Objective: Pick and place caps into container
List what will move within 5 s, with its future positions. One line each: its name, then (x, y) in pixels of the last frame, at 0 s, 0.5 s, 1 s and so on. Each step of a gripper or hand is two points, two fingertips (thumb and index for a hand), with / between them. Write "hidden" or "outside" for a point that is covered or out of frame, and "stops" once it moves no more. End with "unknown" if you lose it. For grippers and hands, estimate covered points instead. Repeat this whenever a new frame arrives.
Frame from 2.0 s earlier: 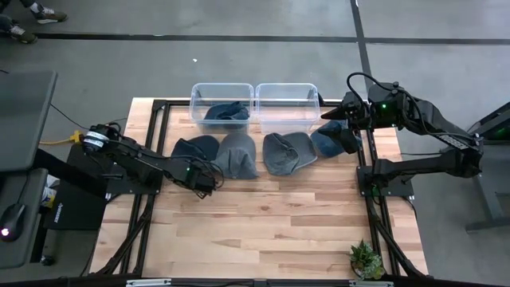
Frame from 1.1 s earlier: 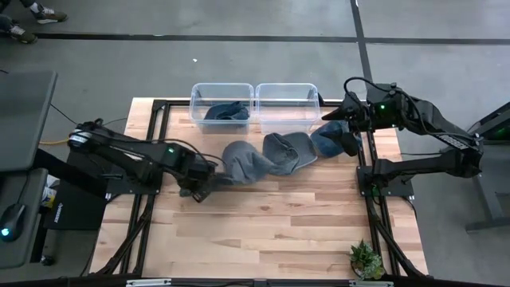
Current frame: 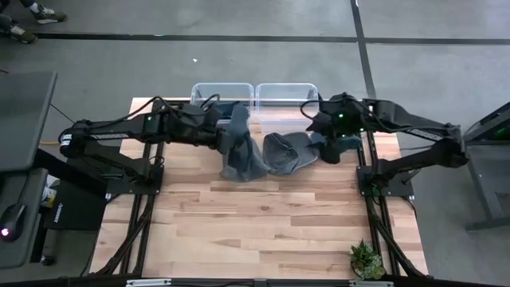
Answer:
dark teal cap: (237, 137) (245, 123) (253, 111) (258, 108) (260, 105) (262, 103) (264, 103) (271, 112) (282, 117) (297, 118) (312, 120)
robot's left gripper: (243, 141)/(243, 141) (251, 113)/(251, 113) (260, 104)/(260, 104) (265, 103)/(265, 103) (266, 100)/(266, 100) (267, 102)/(267, 102) (268, 105)/(268, 105) (270, 109)/(271, 113) (267, 98)/(271, 113) (257, 92)/(266, 107) (264, 102)/(272, 117)
robot's right gripper: (305, 147)/(305, 132) (287, 140)/(289, 124) (273, 137)/(279, 119) (267, 131)/(275, 114) (265, 129)/(273, 114) (267, 121)/(275, 109) (272, 117)/(272, 117) (281, 114)/(281, 113) (292, 114)/(292, 114) (308, 111)/(309, 110) (318, 112)/(318, 112)

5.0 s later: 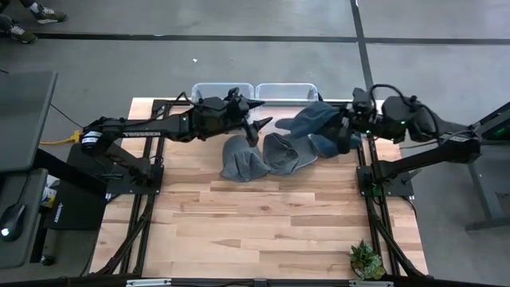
dark teal cap: (312, 120) (313, 114) (315, 109) (312, 103) (303, 96) (293, 89) (289, 85) (292, 82) (284, 78) (269, 79) (239, 80)
robot's left gripper: (264, 102)/(272, 117) (277, 106)/(281, 121) (286, 102)/(289, 118) (284, 96)/(286, 113) (282, 93)/(284, 110) (278, 88)/(280, 95) (279, 90)/(279, 90) (279, 88)/(279, 88) (278, 83)/(278, 83) (263, 82)/(263, 82) (232, 86)/(232, 86)
robot's right gripper: (318, 112)/(318, 112) (326, 108)/(326, 108) (334, 98)/(334, 98) (315, 94)/(315, 94) (297, 81)/(297, 81) (296, 71)/(296, 71) (291, 76)/(291, 74) (303, 78)/(306, 64) (312, 73)/(315, 54) (334, 70)/(340, 51) (335, 84)/(340, 65)

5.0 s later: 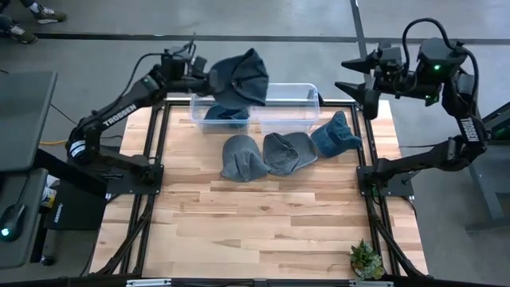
dark teal cap: (239, 80) (227, 83) (225, 92) (225, 96) (224, 98) (223, 99) stops
robot's left gripper: (232, 86)/(232, 86) (221, 88)/(221, 88) (218, 95)/(218, 95) (219, 99)/(219, 99) (215, 100)/(220, 98) (203, 93)/(213, 93) (203, 89)/(206, 89) (216, 99)/(216, 99) (232, 113)/(232, 113) (235, 136)/(235, 136) (225, 160)/(225, 160)
robot's right gripper: (335, 84)/(340, 65) (334, 87)/(340, 69) (334, 86)/(340, 69) (334, 86)/(340, 69) (331, 88)/(337, 71) (331, 88)/(336, 71) (331, 87)/(337, 70) (333, 90)/(341, 74) (341, 103)/(350, 88) (346, 111)/(354, 97) (346, 113)/(354, 98)

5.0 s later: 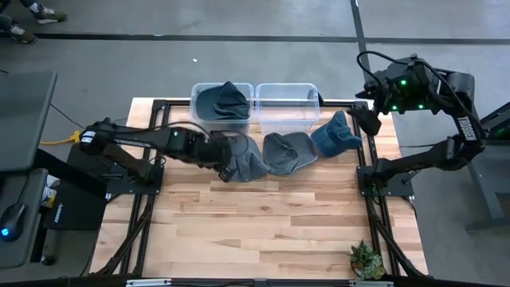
gray cap: (243, 159) (243, 159) (243, 159) (243, 159) (244, 159) (245, 158) (245, 157) (250, 161) (250, 174) (244, 171) (244, 158)
robot's left gripper: (225, 160)/(225, 160) (222, 184)/(222, 184) (225, 184)/(225, 184) (225, 183)/(229, 180) (227, 180)/(235, 173) (228, 173)/(236, 166) (233, 166)/(237, 162) (241, 169)/(241, 169) (243, 179)/(243, 179) (235, 174)/(235, 174) (239, 153)/(239, 153)
robot's right gripper: (346, 113)/(354, 98) (348, 132)/(353, 117) (340, 145)/(342, 132) (337, 144)/(339, 130) (337, 144)/(339, 131) (337, 142)/(339, 129) (336, 140)/(339, 127) (336, 142)/(338, 130) (333, 146)/(333, 131) (308, 149)/(305, 134) (296, 152)/(291, 136)

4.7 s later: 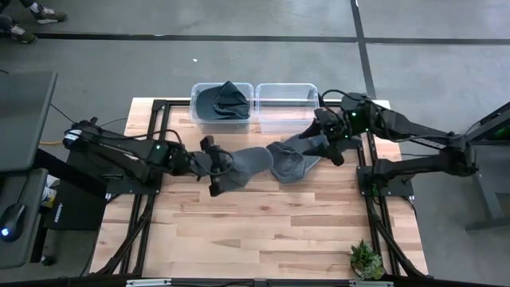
gray cap: (241, 167) (246, 152) (250, 136) (253, 128) (256, 124) (259, 120) (266, 112) (273, 104) (280, 97) (285, 93) (285, 94)
human hand: outside outside outside outside outside outside outside outside outside (359, 285)/(359, 279) (349, 283)/(345, 271)
robot's left gripper: (234, 164)/(234, 164) (244, 145)/(244, 145) (253, 131)/(253, 131) (257, 123)/(257, 123) (261, 117)/(261, 117) (263, 117)/(264, 119) (255, 109)/(257, 113) (250, 108)/(252, 112) (243, 123)/(245, 128) (245, 135)/(246, 140) (245, 143)/(247, 148)
robot's right gripper: (302, 153)/(298, 138) (293, 147)/(289, 129) (290, 139)/(288, 120) (289, 138)/(287, 121) (288, 131)/(288, 127) (288, 129)/(288, 129) (289, 123)/(289, 123) (291, 116)/(291, 115) (298, 103)/(298, 102) (303, 97)/(303, 97) (297, 97)/(297, 96)

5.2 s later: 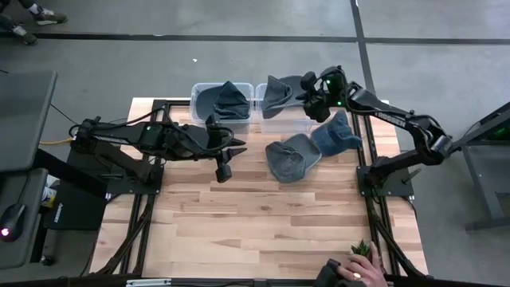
gray cap: (284, 95) (285, 99) (285, 100) (285, 102) (284, 110) stops
human hand: (344, 281)/(337, 269) (341, 280)/(332, 267) (340, 278)/(333, 262) (347, 273)/(344, 254) (367, 276)/(369, 256) outside outside outside outside outside outside
robot's left gripper: (245, 144)/(246, 149) (244, 144)/(245, 149) (244, 144)/(245, 148) (244, 144)/(245, 148) (243, 144)/(245, 149) (243, 144)/(244, 149) (243, 145)/(244, 149) (243, 145)/(244, 150) (243, 147)/(244, 151) (238, 155)/(239, 159) (236, 158)/(237, 162)
robot's right gripper: (296, 98)/(296, 98) (295, 104)/(295, 104) (296, 103)/(294, 100) (301, 100)/(300, 92) (315, 92)/(316, 81) (318, 101)/(322, 90) (316, 143)/(314, 132) (318, 169)/(311, 159) (316, 179)/(308, 171) (312, 182)/(303, 175) (309, 176)/(301, 169)

